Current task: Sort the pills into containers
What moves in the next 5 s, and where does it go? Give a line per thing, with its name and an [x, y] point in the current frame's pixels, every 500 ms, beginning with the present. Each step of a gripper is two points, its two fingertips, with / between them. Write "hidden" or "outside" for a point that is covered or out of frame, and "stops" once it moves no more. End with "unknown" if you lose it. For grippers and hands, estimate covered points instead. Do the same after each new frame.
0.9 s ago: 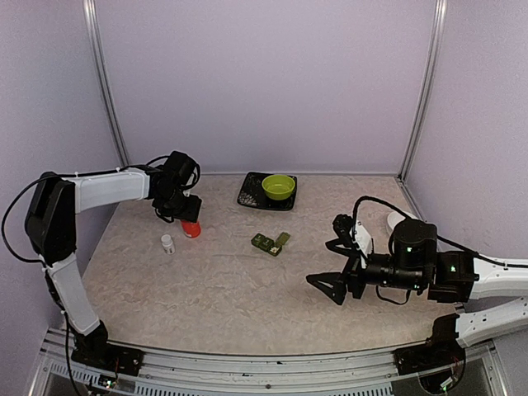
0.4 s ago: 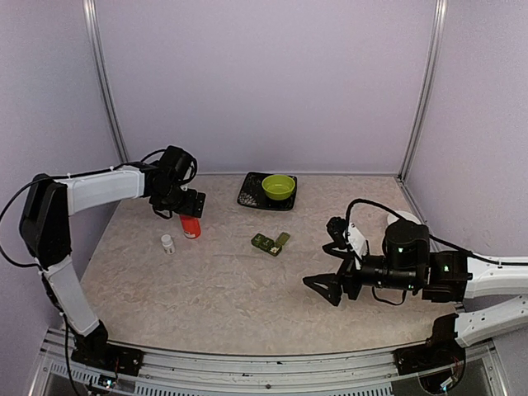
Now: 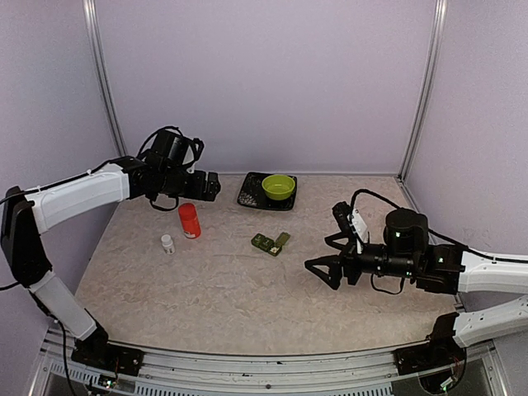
robot's left gripper: [188, 185]/[219, 189] [221, 213]/[249, 218] [229, 218]/[255, 221] [230, 227]/[255, 229] [235, 229]/[260, 232] [237, 235]/[263, 239] stops
robot's right gripper: [306, 263]/[326, 241] [309, 248]/[328, 236] [312, 238]/[330, 235] [299, 227]/[314, 231] [287, 224]/[301, 230] [282, 227]/[296, 234] [279, 228]/[292, 235] [276, 231]/[285, 237] [272, 234]/[280, 238] [269, 241]/[275, 243] [270, 241]/[273, 241]

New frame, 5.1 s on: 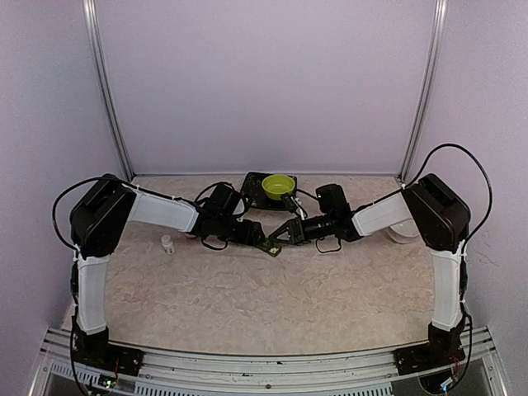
green pill organizer: [266, 245] [267, 245] [267, 245] [267, 245] [267, 245] [267, 245] [267, 245] [268, 245] [277, 244] stops
robot's left gripper: [241, 235]/[263, 239] [242, 235]/[263, 238] [242, 235]/[263, 238] [242, 235]/[263, 239] [242, 236]/[263, 238] [242, 236]/[264, 238] [242, 238]/[266, 240] [253, 246]/[275, 247] [262, 254]/[284, 257] [235, 230]/[261, 235] [175, 195]/[205, 194]
robot's right gripper: [270, 239]/[272, 240] [270, 243]/[272, 243] [271, 245]/[273, 246] [273, 245]/[274, 245] [272, 244]/[272, 244] [272, 240]/[279, 239] [282, 244]/[295, 239] [294, 249]/[309, 242] [310, 243]/[328, 237] [326, 234]/[347, 225] [366, 207]/[396, 202]

